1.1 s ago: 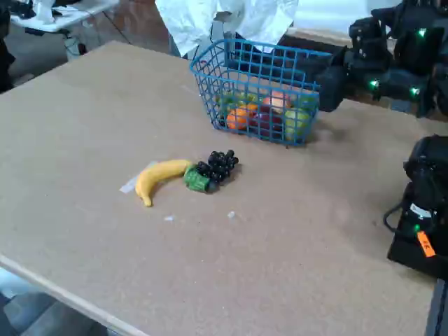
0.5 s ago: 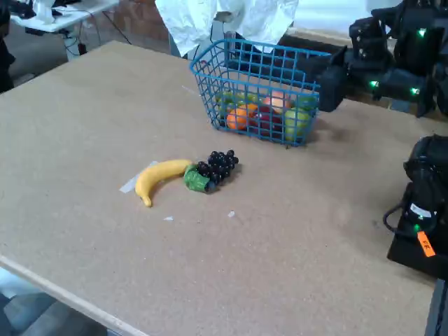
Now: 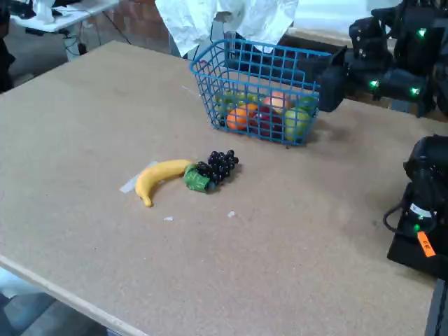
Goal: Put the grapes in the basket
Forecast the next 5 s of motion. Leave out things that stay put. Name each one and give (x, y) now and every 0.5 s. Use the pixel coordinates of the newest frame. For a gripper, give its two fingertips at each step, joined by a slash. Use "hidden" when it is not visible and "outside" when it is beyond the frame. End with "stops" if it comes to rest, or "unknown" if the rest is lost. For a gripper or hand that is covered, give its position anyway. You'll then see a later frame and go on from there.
gripper: (297, 62)/(297, 62) (297, 62)/(297, 62) (297, 62)/(297, 62) (297, 58)/(297, 58) (291, 66)/(291, 66) (263, 52)/(263, 52) (235, 69)/(235, 69) (227, 112)/(230, 102) (231, 130)/(235, 105) (234, 161)/(232, 138) (223, 181)/(217, 157)

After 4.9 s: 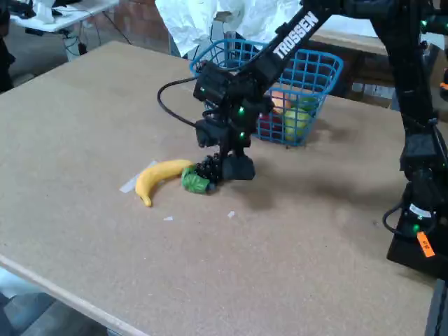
dark grape bunch with green leaf: (208, 173) (200, 174) (199, 174) (198, 174) (194, 170) (189, 159) (171, 88) hidden hidden (283, 34) (287, 48)
gripper: (226, 180)/(222, 157) (197, 159)/(192, 134) (202, 163)/(198, 139) (216, 187)/(211, 165) (213, 185)/(211, 172) (205, 172)/(204, 159) (184, 99)/(185, 88) (201, 2)/outside outside (282, 38)/(293, 34) (289, 60)/(300, 56)

